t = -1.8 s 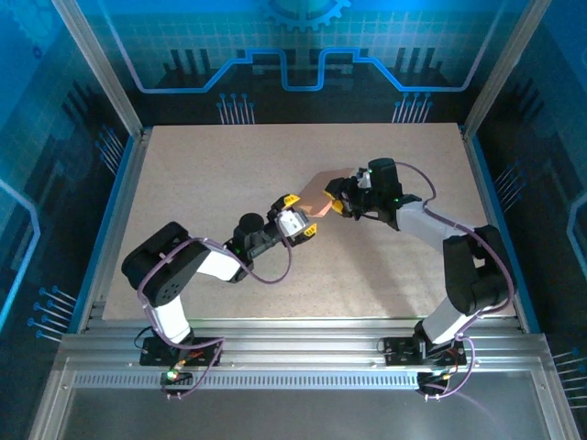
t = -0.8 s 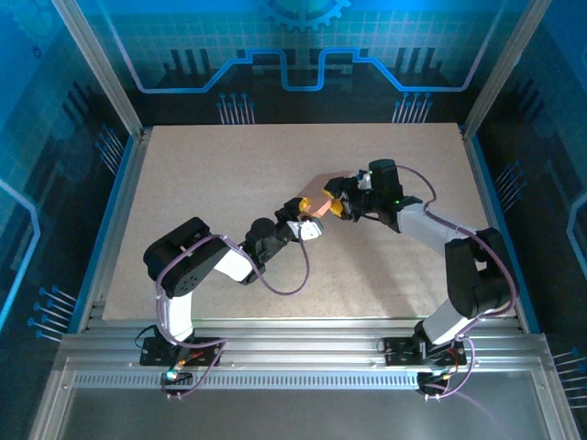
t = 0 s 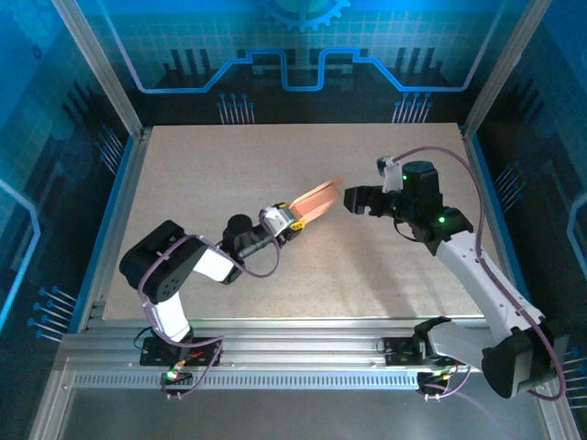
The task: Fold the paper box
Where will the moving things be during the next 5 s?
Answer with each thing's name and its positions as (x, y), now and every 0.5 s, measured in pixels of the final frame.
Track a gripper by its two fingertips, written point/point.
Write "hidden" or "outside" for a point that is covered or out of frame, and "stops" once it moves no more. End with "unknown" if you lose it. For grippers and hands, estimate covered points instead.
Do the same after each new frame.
pink paper box: (316, 202) (312, 214) (309, 225) (310, 226) (314, 228) (318, 234) (319, 236) (316, 233) stops
robot's left gripper: (295, 208)/(303, 219) (293, 218)/(299, 229) (291, 225)/(296, 236) (292, 226)/(297, 237) (297, 232)/(302, 243) (301, 238)/(305, 250) (301, 237)/(306, 248) (298, 235)/(303, 245) stops
robot's right gripper: (346, 194)/(369, 192) (343, 205)/(359, 197) (339, 210)/(348, 203) (339, 208)/(341, 207) (343, 213)/(343, 213) (347, 219)/(348, 219) (347, 218)/(347, 218) (342, 215)/(342, 215) stops

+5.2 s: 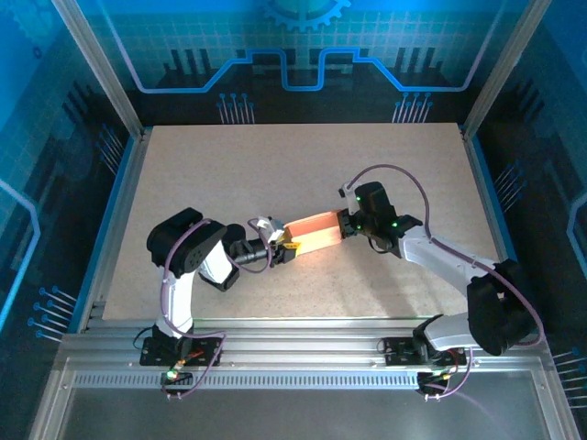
robot's left gripper: (293, 232)/(300, 244) (286, 232)/(297, 246) (278, 229)/(295, 247) (267, 225)/(286, 242) (255, 205)/(280, 218) (265, 208)/(287, 215) (275, 222)/(289, 229) (285, 225)/(295, 231) (291, 227)/(296, 230) (290, 227)/(293, 228) (290, 224)/(292, 225)

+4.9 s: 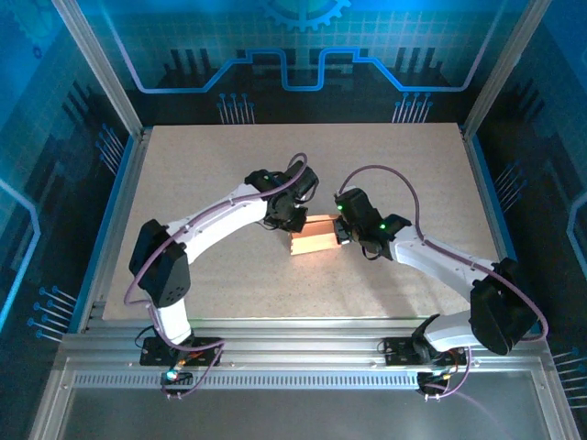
robot's right gripper: (345, 222)/(345, 222) (345, 222)/(345, 222) (344, 222)/(344, 222) (343, 222)/(343, 222) (343, 224)/(344, 224) (343, 227)/(344, 226) (338, 236)/(358, 232) (331, 216)/(359, 211) (324, 200)/(350, 200) (330, 213)/(346, 215) (336, 220)/(347, 222)

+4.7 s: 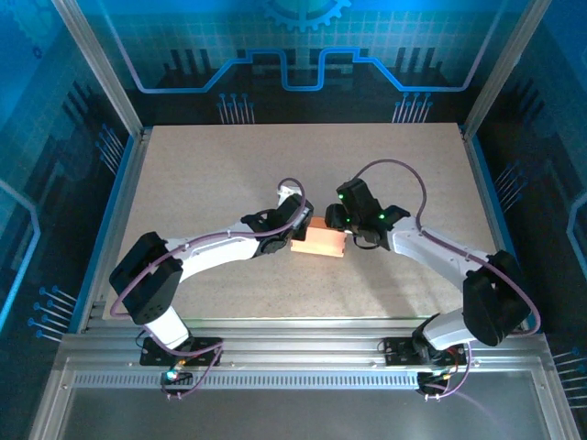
pink paper box: (319, 236) (320, 239) (320, 241) (320, 241) (321, 239) (321, 236) (317, 236) (312, 235) (308, 235) (305, 235) (303, 234)
robot's left gripper: (292, 219)/(294, 220) (293, 220)/(295, 220) (293, 222)/(295, 222) (293, 223)/(294, 223) (293, 222)/(295, 222) (289, 221)/(295, 222) (276, 221)/(295, 224) (275, 220)/(299, 229) (280, 239)/(306, 257) (255, 224)/(284, 226) (264, 238)/(282, 231)
robot's right gripper: (332, 216)/(347, 218) (338, 222)/(346, 223) (342, 230)/(346, 230) (345, 233)/(355, 235) (329, 219)/(355, 227) (333, 226)/(346, 234) (336, 225)/(346, 230) (336, 222)/(345, 228) (328, 221)/(337, 226) stops

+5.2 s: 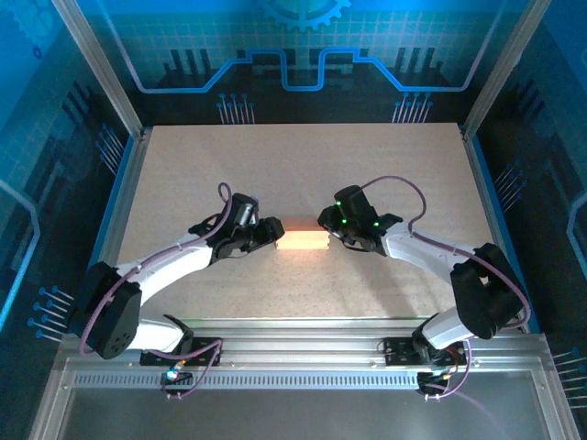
robot's left gripper: (265, 238)/(280, 231) (265, 241)/(285, 230) (268, 229)/(282, 221) (274, 221)/(283, 216) (275, 220)/(285, 215) (275, 221)/(285, 217) (275, 222)/(285, 217) (274, 222)/(284, 217) (273, 222)/(284, 217) (272, 224)/(284, 219) (266, 227)/(286, 221)
robot's right gripper: (324, 221)/(331, 226) (323, 221)/(331, 227) (322, 221)/(330, 226) (317, 224)/(333, 230) (321, 235)/(337, 244) (319, 225)/(335, 237) (327, 228)/(335, 236) (327, 227)/(333, 232) (314, 209)/(340, 197) (307, 236)/(318, 218) (311, 234)/(316, 224)

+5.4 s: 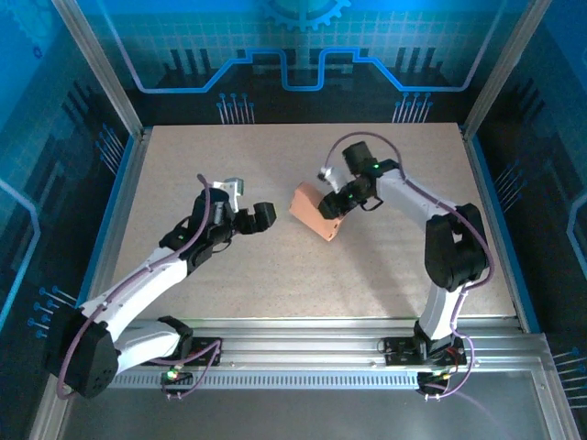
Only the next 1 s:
robot's left gripper: (244, 211)/(272, 209) (233, 214)/(263, 214) (192, 207)/(225, 208)
robot's right gripper: (321, 213)/(329, 208) (320, 199)/(329, 204) (363, 192)/(391, 195)

